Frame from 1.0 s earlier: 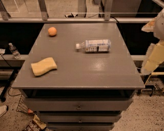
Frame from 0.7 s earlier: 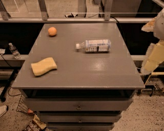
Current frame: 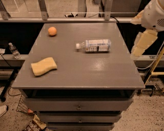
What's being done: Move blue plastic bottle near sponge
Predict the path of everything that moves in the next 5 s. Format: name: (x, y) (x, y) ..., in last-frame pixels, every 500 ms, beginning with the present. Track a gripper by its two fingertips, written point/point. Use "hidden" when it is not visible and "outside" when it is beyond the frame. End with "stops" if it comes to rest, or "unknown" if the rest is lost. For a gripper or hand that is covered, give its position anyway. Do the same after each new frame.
blue-labelled plastic bottle: (95, 46) (95, 46) (95, 46) (95, 46) (95, 46) (94, 46) (92, 47) (91, 48) (88, 47) (86, 46) (82, 48)
robot gripper: (133, 59)/(131, 22) (125, 54)/(124, 23) (116, 52)/(117, 25) (109, 53)/(111, 27) (105, 54)/(106, 30) (103, 55)/(103, 35) (101, 55)/(101, 39) (99, 55)/(98, 42) (96, 54)/(95, 42) (94, 53)/(93, 41) (92, 55)/(90, 42)

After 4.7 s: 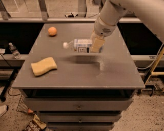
blue-labelled plastic bottle: (85, 46) (81, 49) (78, 51) (70, 57) (62, 63) (57, 67) (54, 70) stops
robot gripper: (94, 53)/(92, 40) (91, 56)/(89, 43) (88, 59)/(85, 46) (81, 63)/(77, 49) (75, 67)/(68, 53) (70, 71)/(63, 57) (68, 73)/(61, 59) (68, 73)/(61, 59) (67, 73)/(60, 59) (70, 73)/(61, 56) (81, 73)/(66, 48)

